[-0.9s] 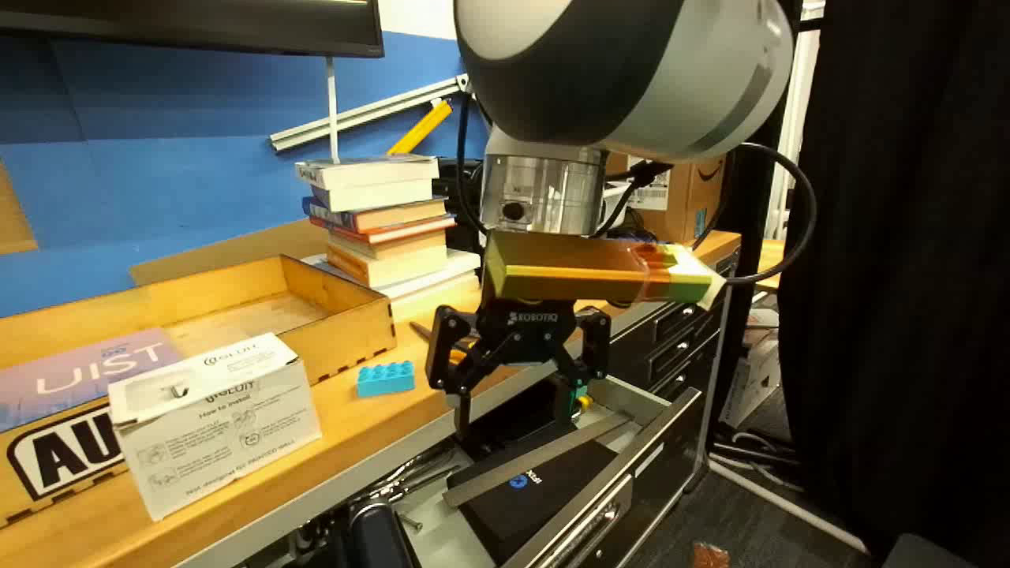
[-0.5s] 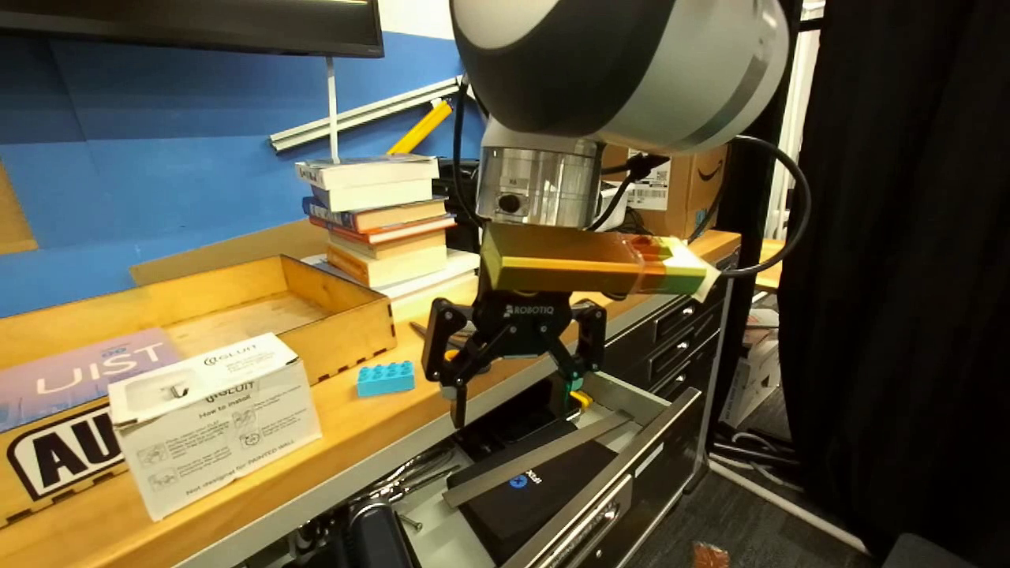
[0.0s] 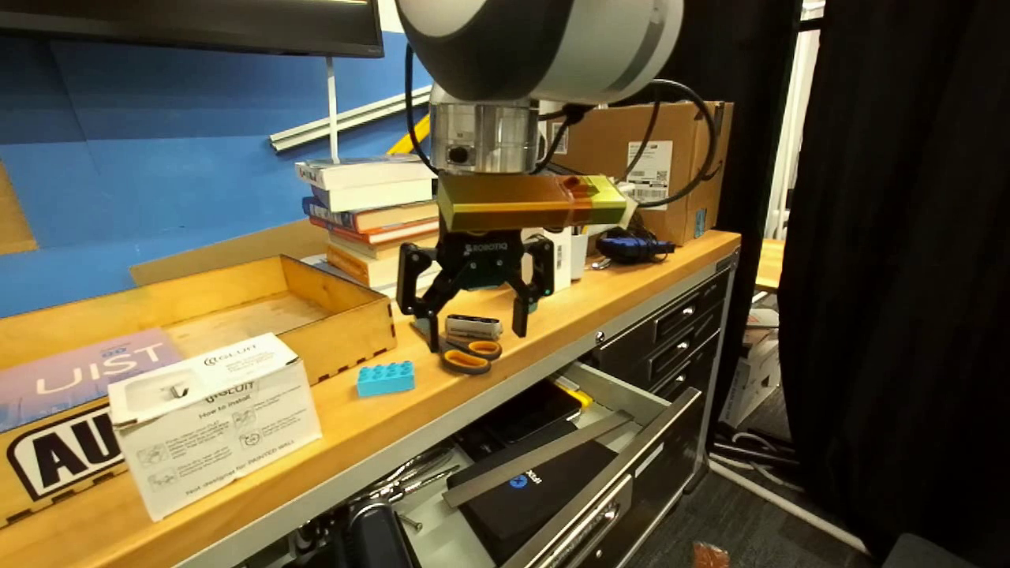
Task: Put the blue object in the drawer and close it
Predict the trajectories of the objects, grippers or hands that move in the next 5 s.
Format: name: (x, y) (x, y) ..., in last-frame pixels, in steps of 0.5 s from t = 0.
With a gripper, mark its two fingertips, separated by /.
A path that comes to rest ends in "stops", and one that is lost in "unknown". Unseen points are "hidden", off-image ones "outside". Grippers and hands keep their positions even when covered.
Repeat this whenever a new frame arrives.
blue toy brick: (385, 379) (385, 379) (395, 390) (406, 403) (417, 415) (487, 466) (524, 467) (522, 466) (514, 459) (484, 435) hidden
black tool drawer: (529, 484) (529, 484) (529, 484) (529, 484) (529, 484) (529, 484) (529, 484) (526, 484) (516, 482) (482, 478) (450, 471)
gripper: (518, 335)/(439, 350) (448, 344)/(372, 364) (417, 365)/(345, 390) (403, 374)/(349, 393) (447, 405)/(388, 428) (517, 457)/(458, 476) (566, 448)/(493, 460) (649, 537)/(561, 549) (676, 566)/outside (605, 509)/(528, 504) (587, 446)/(525, 433)

